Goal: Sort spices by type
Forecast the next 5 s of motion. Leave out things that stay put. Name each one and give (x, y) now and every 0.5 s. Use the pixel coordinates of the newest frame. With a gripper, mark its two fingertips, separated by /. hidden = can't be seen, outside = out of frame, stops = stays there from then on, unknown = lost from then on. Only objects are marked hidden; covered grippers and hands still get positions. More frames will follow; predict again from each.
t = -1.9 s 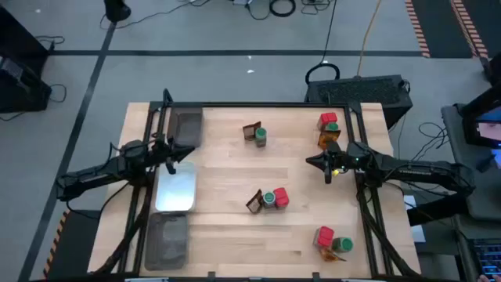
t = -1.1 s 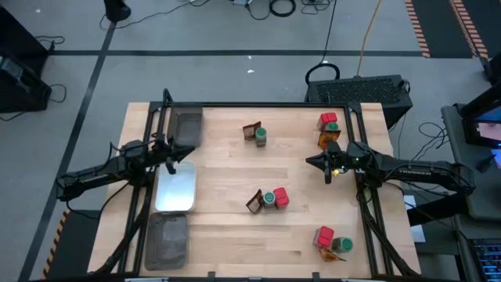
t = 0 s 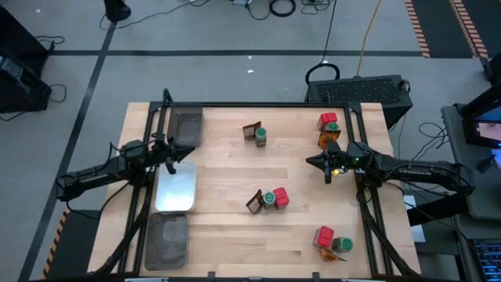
robot's left gripper: (195, 148)/(195, 148) (195, 148)/(195, 148) (195, 148)/(195, 148) (195, 147)/(195, 148) (194, 143)/(194, 143) (189, 134)/(189, 134) (218, 115)/(218, 115) (242, 106)/(246, 116) (251, 114)/(256, 128) (250, 121)/(254, 133) (251, 126)/(252, 128)
robot's right gripper: (306, 160)/(306, 160) (306, 160)/(306, 160) (306, 160)/(306, 160) (305, 140)/(305, 140) (290, 126)/(290, 126) (278, 137)/(278, 137) (275, 142)/(275, 142) (276, 145)/(276, 145) (277, 148)/(277, 148) (280, 153)/(280, 153) (280, 152)/(280, 152)

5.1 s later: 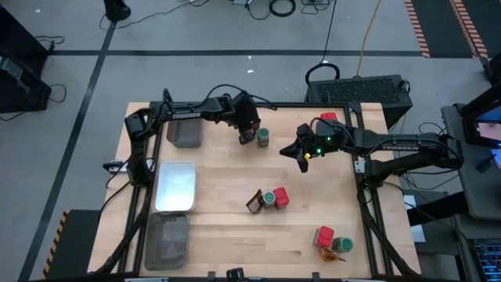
dark brown spice packet: (252, 132) (247, 126) (219, 114) (194, 111) (185, 112) (182, 113) (182, 116) (182, 117) (182, 116) (182, 115) hidden
robot's left gripper: (252, 127)/(252, 127) (246, 122)/(246, 122) (218, 109)/(218, 109) (192, 110)/(192, 110) (183, 110)/(183, 110) (179, 107)/(179, 107) (179, 108)/(179, 108) (178, 107)/(182, 108) (178, 101)/(187, 103) (190, 94)/(198, 98) (227, 122)/(230, 130)

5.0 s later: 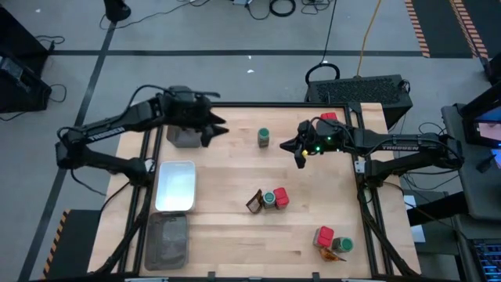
orange spice packet: hidden (329, 139) (329, 139) (329, 139) (329, 139) (328, 139) (328, 139) (328, 139) (327, 139) (325, 143) (322, 128)
robot's left gripper: (227, 122)/(230, 130) (275, 122)/(277, 133) (307, 111)/(309, 121) (319, 117)/(321, 126) (321, 126)/(323, 135) (321, 124)/(324, 133) (322, 127)/(325, 136) (323, 130)/(325, 135) (324, 131)/(325, 132) (324, 138)/(324, 138) (317, 116)/(317, 116)
robot's right gripper: (280, 146)/(280, 146) (310, 135)/(310, 135) (321, 133)/(321, 133) (328, 134)/(328, 134) stops

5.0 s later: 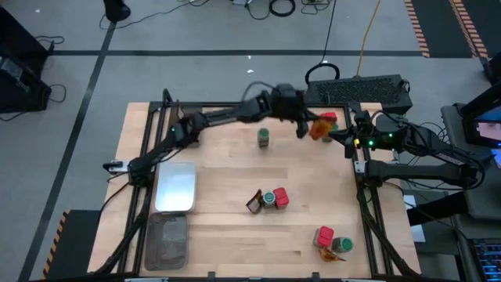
orange spice packet: (322, 128) (286, 98) (236, 93) (205, 100) (188, 102) (185, 108) (188, 116) (192, 118) stops
robot's left gripper: (317, 116)/(317, 116) (282, 86)/(282, 86) (232, 80)/(232, 80) (196, 96)/(196, 96) (184, 100)/(184, 100) (187, 101)/(187, 101) (189, 103)/(189, 103) (189, 106)/(191, 106) (190, 107)/(197, 108) (193, 97)/(202, 99) (231, 136)/(232, 144)

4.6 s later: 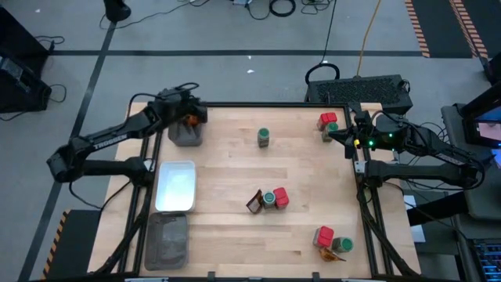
dark brown spice packet: (255, 202) (255, 202) (255, 202) (255, 202) (255, 202) (255, 202) (252, 197) (238, 172) (212, 137) (189, 125) (182, 126)
robot's left gripper: (203, 100)/(210, 103) (234, 146)/(235, 154) (250, 174)/(253, 182) (254, 187)/(259, 195) (254, 190)/(259, 197) (255, 198)/(260, 205) (258, 200)/(258, 201) (242, 169)/(242, 170) (210, 129)/(210, 129) (185, 123)/(185, 123) (182, 127)/(182, 127)
robot's right gripper: (328, 134)/(328, 134) (327, 134)/(327, 134) (323, 135)/(323, 135) (317, 146)/(318, 145) (316, 147)/(317, 145) (318, 148)/(318, 146) (318, 148)/(318, 146) (315, 147)/(316, 145) (303, 141)/(304, 140) (295, 144)/(295, 142) (293, 145)/(294, 144)

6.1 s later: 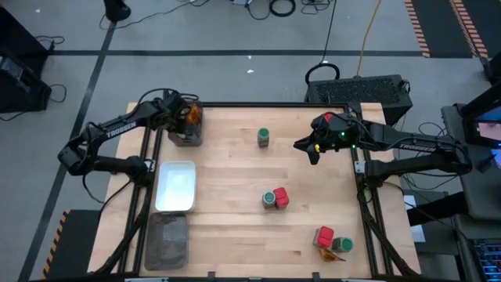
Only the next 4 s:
robot's left gripper: (178, 126)/(183, 128) (178, 116)/(186, 118) (193, 102)/(200, 106) (240, 124)/(241, 132) (275, 167)/(273, 176) (273, 202)/(270, 211) (266, 223)/(262, 234) (295, 231)/(291, 243) (334, 245)/(332, 257)
robot's right gripper: (293, 145)/(294, 144) (293, 145)/(294, 144) (293, 145)/(294, 144) (295, 148)/(295, 147) (292, 161)/(292, 159) (296, 179)/(296, 177) (296, 214)/(294, 212) (316, 232)/(315, 229) (354, 247)/(354, 246)

